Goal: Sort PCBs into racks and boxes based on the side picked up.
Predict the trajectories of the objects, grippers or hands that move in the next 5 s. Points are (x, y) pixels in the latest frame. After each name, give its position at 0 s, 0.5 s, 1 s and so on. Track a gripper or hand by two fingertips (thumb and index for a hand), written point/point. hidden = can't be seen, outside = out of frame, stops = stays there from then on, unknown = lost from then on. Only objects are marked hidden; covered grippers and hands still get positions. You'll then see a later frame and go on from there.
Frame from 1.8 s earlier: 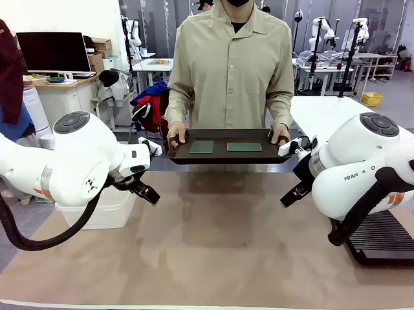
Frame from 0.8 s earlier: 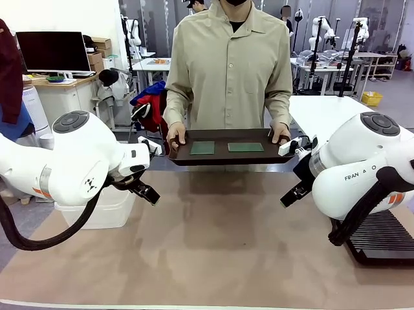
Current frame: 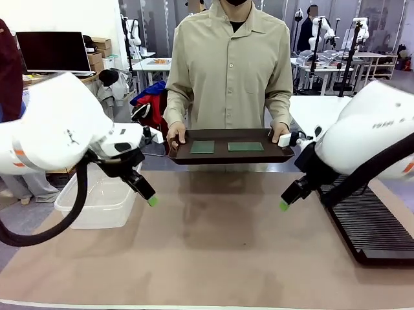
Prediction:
hand on the right: (274, 142)/(283, 144) (274, 141)/(283, 145) (275, 141)/(283, 144) (275, 140)/(283, 144) (275, 140)/(283, 143) (274, 141)/(283, 144) (274, 142)/(282, 145) (275, 144)/(283, 146) (275, 144)/(284, 147) (276, 144)/(285, 148) (261, 141)/(266, 148)
robot's left gripper: (155, 203)/(139, 189) (147, 181)/(133, 166) (148, 184)/(134, 169) (146, 167)/(139, 155) (135, 140)/(128, 129) (135, 128)/(126, 116) (136, 128)/(127, 115) (136, 128)/(126, 115) (136, 126)/(127, 113) stops
robot's right gripper: (300, 198)/(280, 209) (307, 168)/(290, 179) (307, 168)/(290, 179) (309, 138)/(298, 150) (320, 109)/(312, 119) (330, 100)/(319, 110) (329, 99)/(319, 110) (335, 91)/(323, 101) stops

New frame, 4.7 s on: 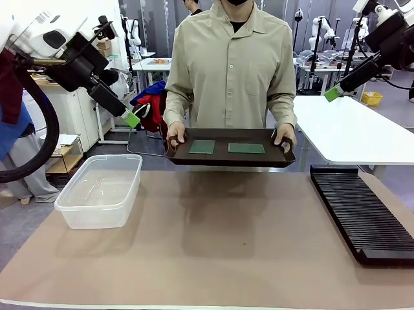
dark brown tray: (231, 147) (235, 144) (232, 149) (226, 150) (211, 152) (204, 153) (204, 152) (216, 152) (219, 153) stops
large green circuit board: (246, 149) (249, 145) (246, 134) (272, 55) (282, 93) (288, 108) (291, 110) (294, 114) (297, 115) stops
small green circuit board: (202, 147) (206, 143) (204, 147) (199, 148) (185, 149) (180, 149) (180, 149) (190, 149) (193, 150) (194, 150) (196, 149)
hand on the left: (182, 141)/(175, 145) (186, 139)/(179, 143) (184, 140)/(177, 144) (179, 141)/(172, 145) (167, 142)/(159, 145) (162, 142)/(154, 145) (162, 143)/(153, 145) (171, 142)/(163, 145) (174, 143)/(166, 146) (176, 143)/(168, 145) (178, 142)/(170, 144)
hand on the right: (276, 144)/(286, 148) (251, 139)/(253, 148) (253, 129)/(248, 130) (267, 72)/(273, 65) (276, 94)/(285, 96) (281, 104)/(291, 109) (284, 105)/(294, 109) (287, 109)/(298, 112) (290, 109)/(302, 111) (293, 109)/(304, 111) (294, 109)/(305, 111)
robot's right gripper: (335, 91)/(323, 101) (335, 91)/(323, 101) (335, 91)/(323, 101) (335, 91)/(323, 101) (335, 91)/(323, 101) (335, 91)/(323, 101) (335, 91)/(323, 101) (336, 91)/(323, 98) (338, 101)/(324, 88) (341, 117)/(327, 99) (340, 114)/(327, 94)

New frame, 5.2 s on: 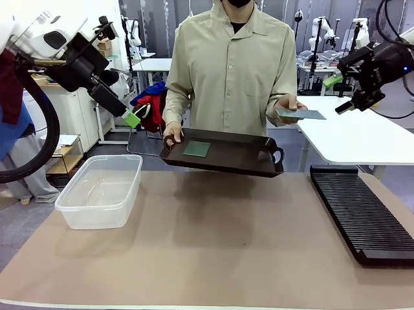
large green circuit board: (300, 114) (299, 114) (299, 114) (301, 115) (302, 116) (303, 115) (304, 113) (304, 113) (305, 112) (305, 112) (309, 110)
small green circuit board: (197, 149) (195, 149) (194, 150) (194, 151) (195, 152) (194, 151) (193, 152) (193, 151) (193, 151) (189, 150) (188, 149)
hand on the left: (179, 141)/(170, 144) (177, 141)/(169, 145) (176, 143)/(168, 145) (176, 143)/(168, 146) (176, 143)/(168, 146) (176, 143)/(168, 146) (176, 143)/(167, 146) (175, 143)/(167, 146) (175, 143)/(167, 145) (171, 143)/(162, 145) (169, 142)/(161, 145)
hand on the right: (293, 108)/(305, 110) (292, 108)/(303, 110) (292, 108)/(304, 110) (294, 110)/(305, 112) (295, 110)/(306, 112) (295, 110)/(305, 111) (295, 109)/(305, 109) (296, 108)/(306, 108) (296, 107)/(306, 107) (277, 131)/(284, 136) (267, 145)/(272, 154)
robot's right gripper: (335, 113)/(322, 88) (331, 113)/(322, 82) (329, 120)/(323, 89) (318, 129)/(317, 98) (308, 120)/(309, 105) (306, 119)/(307, 106) (306, 113)/(306, 112) stops

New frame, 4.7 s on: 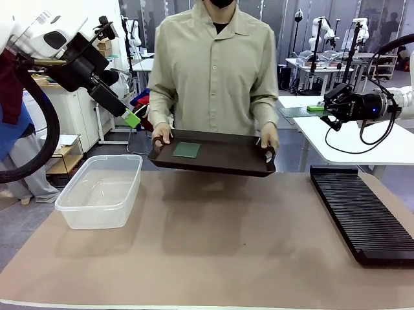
dark brown tray: (212, 152) (216, 151) (220, 149) (224, 148) stops
large green circuit board: (305, 112) (312, 108) (319, 105) (328, 102) (339, 102) (351, 101) (362, 112) (373, 122) (380, 128) (379, 128) (376, 135)
small green circuit board: (186, 150) (190, 149) (193, 148) (196, 147) stops
hand on the left: (168, 143)/(158, 145) (171, 142)/(162, 145) (174, 141)/(166, 144) (177, 141)/(169, 144) stops
hand on the right: (264, 147)/(270, 156) (268, 144)/(273, 153) (273, 141)/(277, 151) (276, 138)/(280, 149) stops
robot's right gripper: (307, 112)/(307, 111) (307, 112)/(307, 111) (308, 111)/(308, 111) (335, 98)/(335, 97) (354, 96)/(355, 95) (356, 97)/(356, 97) (358, 100)/(358, 100) (378, 116)/(378, 116) (389, 124)/(389, 124) (386, 123)/(386, 123) (382, 131)/(382, 132)

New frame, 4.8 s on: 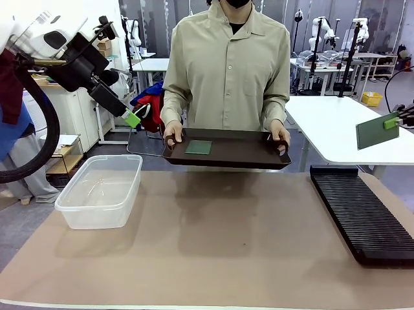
large green circuit board: (378, 130) (375, 141) (369, 160) (363, 174) (361, 177) (359, 180) (358, 184) (354, 184) stops
robot's right gripper: (383, 127)/(384, 127) (381, 137)/(382, 137) (377, 156)/(377, 157) (370, 170)/(370, 170) (367, 174)/(367, 174) (367, 176)/(367, 176) (364, 180)/(364, 180) (360, 179)/(360, 179) stops

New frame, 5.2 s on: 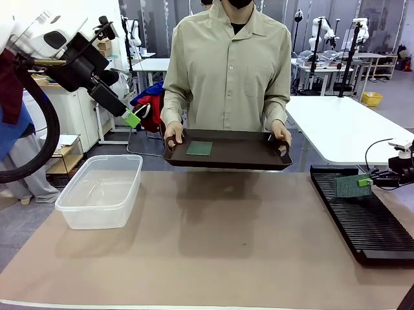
robot's right gripper: (360, 182)/(360, 183) (360, 189)/(366, 193) (360, 185)/(373, 194) (364, 179)/(379, 189) (367, 179)/(382, 189) (367, 179)/(382, 189) (369, 174)/(386, 184) (365, 171)/(378, 182) (372, 157)/(384, 169) (372, 159)/(385, 170) (377, 152)/(390, 163)

